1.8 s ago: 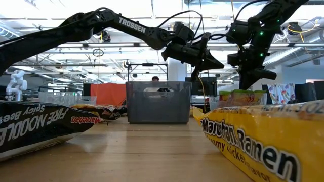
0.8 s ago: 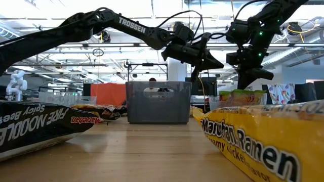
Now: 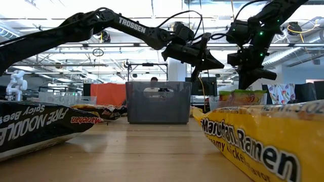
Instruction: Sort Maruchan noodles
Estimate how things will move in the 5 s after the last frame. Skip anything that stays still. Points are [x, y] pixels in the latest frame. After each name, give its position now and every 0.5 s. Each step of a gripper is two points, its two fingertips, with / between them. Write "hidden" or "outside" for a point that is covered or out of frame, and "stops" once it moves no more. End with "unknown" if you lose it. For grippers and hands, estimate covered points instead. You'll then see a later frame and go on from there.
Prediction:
robot's left gripper: [224, 66]/[224, 66] [219, 55]/[219, 54] [201, 40]/[201, 39] [194, 29]/[194, 29] [191, 36]/[191, 36] [186, 41]/[186, 41] [182, 44]/[182, 44] stops
robot's right gripper: [240, 92]/[240, 92] [239, 83]/[239, 83] [240, 46]/[240, 46] [247, 36]/[247, 36] [234, 62]/[234, 62] [229, 76]/[229, 76] [225, 81]/[224, 81] [227, 91]/[226, 91] [227, 93]/[225, 93] [235, 101]/[234, 100] [235, 92]/[235, 92]

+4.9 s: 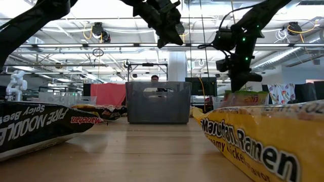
robot's right gripper: [234, 94]/[234, 94] [242, 87]/[242, 87] [241, 88]/[241, 88] [242, 88]/[242, 88] [241, 88]/[241, 88] [242, 87]/[241, 87] [244, 79]/[242, 78] [247, 82]/[244, 82] [244, 87]/[242, 87] [245, 90]/[243, 89] [242, 94]/[239, 93]

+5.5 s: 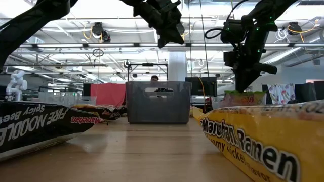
pink and green noodle packet: [243, 104] [243, 104] [243, 104] [244, 103] [244, 103] [246, 99] [247, 95] [249, 94] stops
robot's right gripper: [240, 93]/[237, 92] [236, 92]/[234, 91] [240, 93]/[238, 92] [239, 96]/[237, 95] [240, 95]/[240, 95] [241, 87]/[241, 87] [239, 79]/[239, 79] [242, 80]/[242, 80] [243, 80]/[243, 80] [244, 80]/[242, 79] [233, 67]/[231, 66]

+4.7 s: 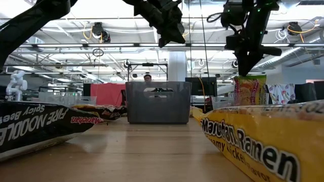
robot's left gripper: [184, 42]/[184, 42] [183, 43]/[183, 43] [176, 48]/[176, 48] [164, 55]/[164, 55] [160, 58]/[160, 57] stops
robot's right gripper: [243, 76]/[241, 75] [227, 65]/[226, 64] [214, 58]/[214, 58] [209, 64]/[209, 64] [232, 70]/[232, 70] [238, 81]/[238, 81] [231, 82]/[231, 82] [232, 89]/[232, 89] [226, 90]/[226, 90] [225, 90]/[225, 90] [230, 97]/[229, 97]

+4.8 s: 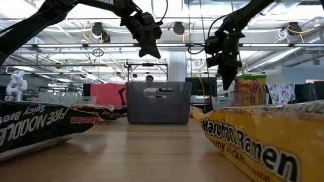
robot's left gripper: [160, 58]/[160, 58] [160, 58]/[160, 58] [161, 57]/[162, 57] [169, 52]/[169, 52] [178, 42]/[178, 42] [192, 38]/[192, 38] [206, 47]/[206, 47] [204, 65]/[204, 64] [195, 64]/[195, 64] [186, 65]/[186, 65] [182, 64]/[182, 64]
robot's right gripper: [226, 91]/[225, 91] [233, 100]/[232, 100] [233, 98]/[233, 98] [224, 69]/[224, 68] [226, 43]/[228, 42] [229, 31]/[231, 31] [229, 27]/[231, 27] [231, 38]/[233, 38] [215, 59]/[216, 59] [220, 63]/[221, 63] [221, 75]/[223, 76]

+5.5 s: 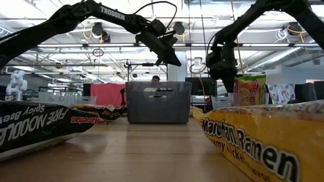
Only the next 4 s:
pink and green noodle packet: [250, 95] [250, 95] [250, 95] [254, 94] [254, 94] [251, 94] [245, 95] stops
clear plastic bin: [238, 107] [238, 107] [238, 107] [242, 107] [242, 107] [239, 107] [231, 106] [228, 106] [228, 107]
robot's right gripper: [232, 93]/[235, 94] [238, 105]/[240, 106] [234, 106]/[236, 106] [239, 111]/[240, 111] [237, 112]/[237, 112] [234, 108]/[234, 108] [229, 108]/[228, 108] [221, 106]/[219, 105] [214, 102]/[213, 102]

